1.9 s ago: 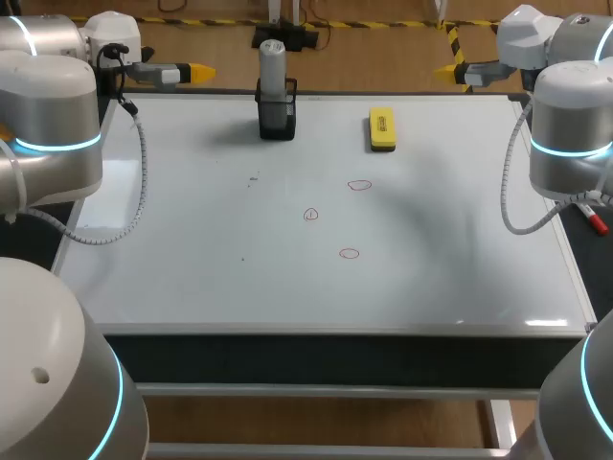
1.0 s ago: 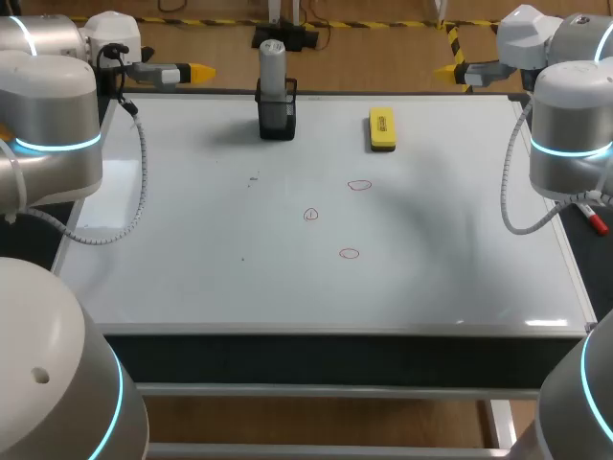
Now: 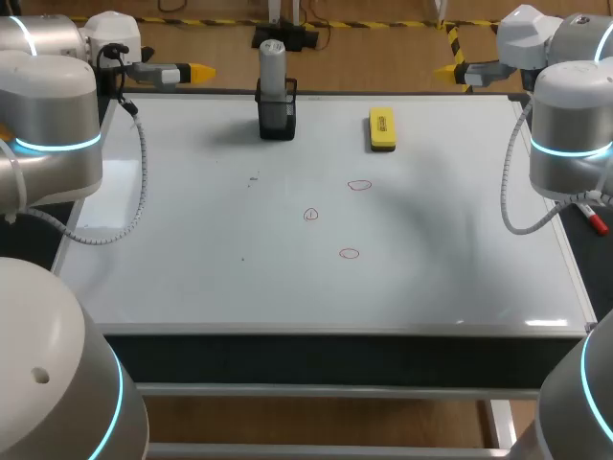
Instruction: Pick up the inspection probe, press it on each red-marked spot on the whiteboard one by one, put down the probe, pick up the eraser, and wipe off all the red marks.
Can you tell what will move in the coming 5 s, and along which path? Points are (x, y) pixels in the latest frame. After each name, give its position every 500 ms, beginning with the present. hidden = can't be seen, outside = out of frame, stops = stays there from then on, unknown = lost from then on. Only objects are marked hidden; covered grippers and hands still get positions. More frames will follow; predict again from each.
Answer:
robot's left gripper: (180, 60) (180, 60) (180, 60) (211, 66) (239, 66) (256, 61) (281, 58) (290, 63) stops

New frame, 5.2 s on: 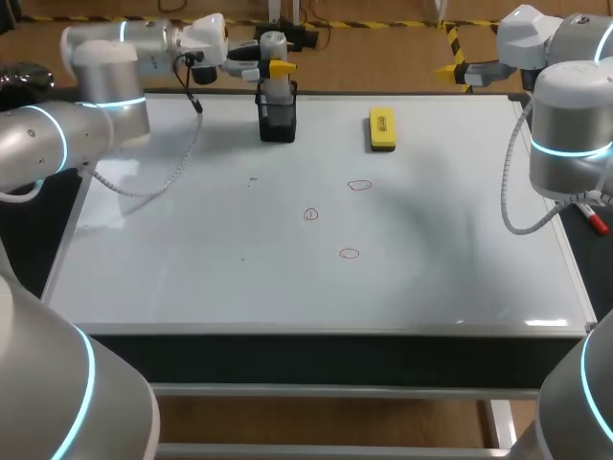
gray cylindrical inspection probe: (276, 77) (274, 58) (259, 45) (220, 61) (203, 85) (193, 111) (189, 121) stops
robot's left gripper: (288, 54) (286, 35) (273, 15) (228, 29) (201, 73) (198, 94) stops
robot's right gripper: (464, 52) (464, 52) (464, 52) (464, 52) (464, 52) (464, 52) (459, 44) (437, 45) (413, 51) (412, 49) (389, 72)

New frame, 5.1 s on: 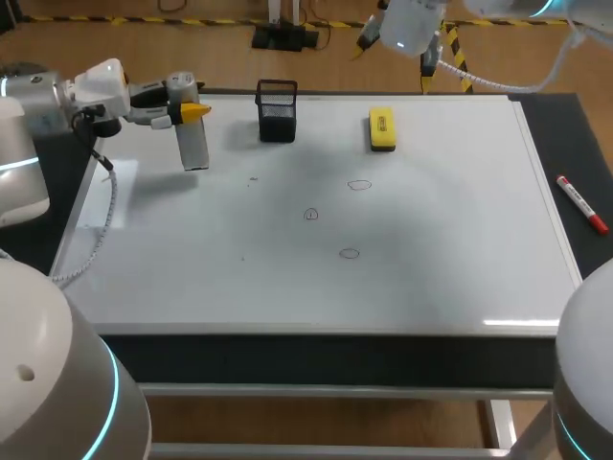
yellow whiteboard eraser: (382, 129) (382, 129) (382, 129) (382, 129) (382, 129) (382, 129) (383, 127) (387, 123) (409, 115) (453, 118) (480, 127)
robot's right gripper: (388, 77) (390, 85) (388, 84) (387, 103) (385, 119) (384, 124) (384, 127) (386, 120) (411, 113) (458, 119) (481, 127)

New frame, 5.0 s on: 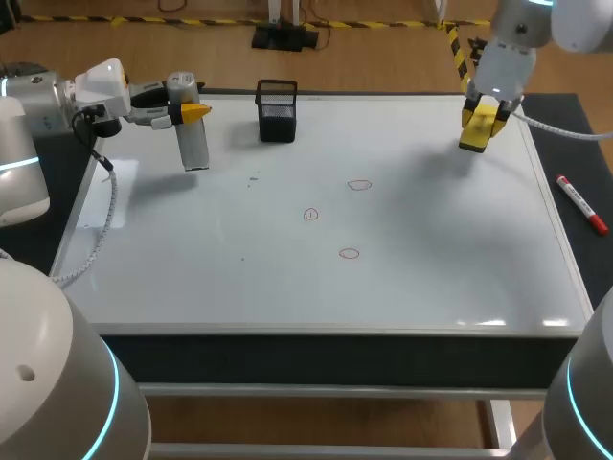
gray cylindrical inspection probe: (189, 122) (189, 122) (199, 127) (246, 142) (294, 155) (305, 163) (308, 168) (308, 169) (302, 161) (258, 132) (221, 115)
robot's left gripper: (198, 95) (198, 95) (201, 97) (255, 116) (310, 129) (322, 134) (323, 145) (323, 147) (319, 140) (274, 106) (229, 87)

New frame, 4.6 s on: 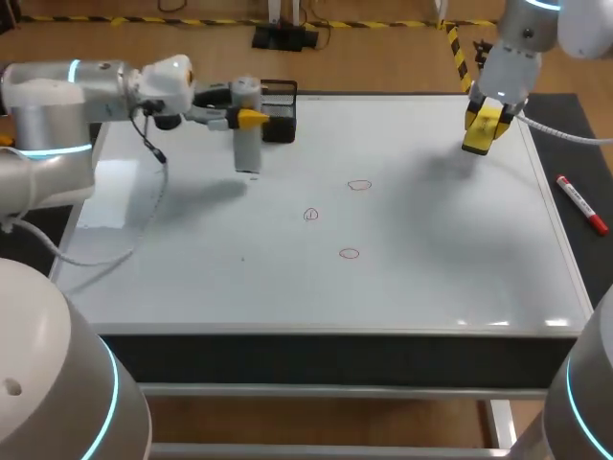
gray cylindrical inspection probe: (247, 126) (215, 112) (209, 111) stops
yellow whiteboard eraser: (483, 130) (483, 130) (468, 132) (441, 137) (362, 157) (308, 188) (307, 202) (314, 210) (329, 207) (339, 188) (387, 160)
robot's left gripper: (261, 101) (226, 87) (215, 85) stops
robot's right gripper: (484, 129) (484, 129) (484, 129) (444, 137) (358, 156) (309, 186) (304, 204) (312, 208) (332, 205) (332, 195) (388, 155)

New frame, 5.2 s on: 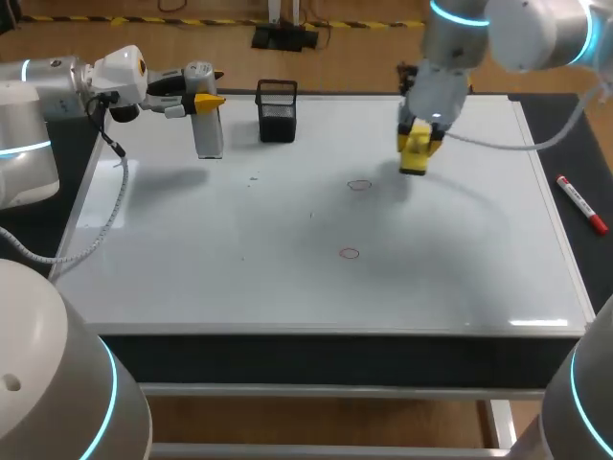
gray cylindrical inspection probe: (204, 110) (204, 110) (204, 110) (221, 120) (274, 128) (330, 135) (350, 139) (361, 142) stops
yellow whiteboard eraser: (417, 149) (467, 152) (489, 151) stops
robot's left gripper: (215, 85) (215, 85) (215, 85) (229, 92) (286, 106) (348, 111) (374, 119) (380, 120) stops
robot's right gripper: (417, 149) (477, 148) (490, 149) stops

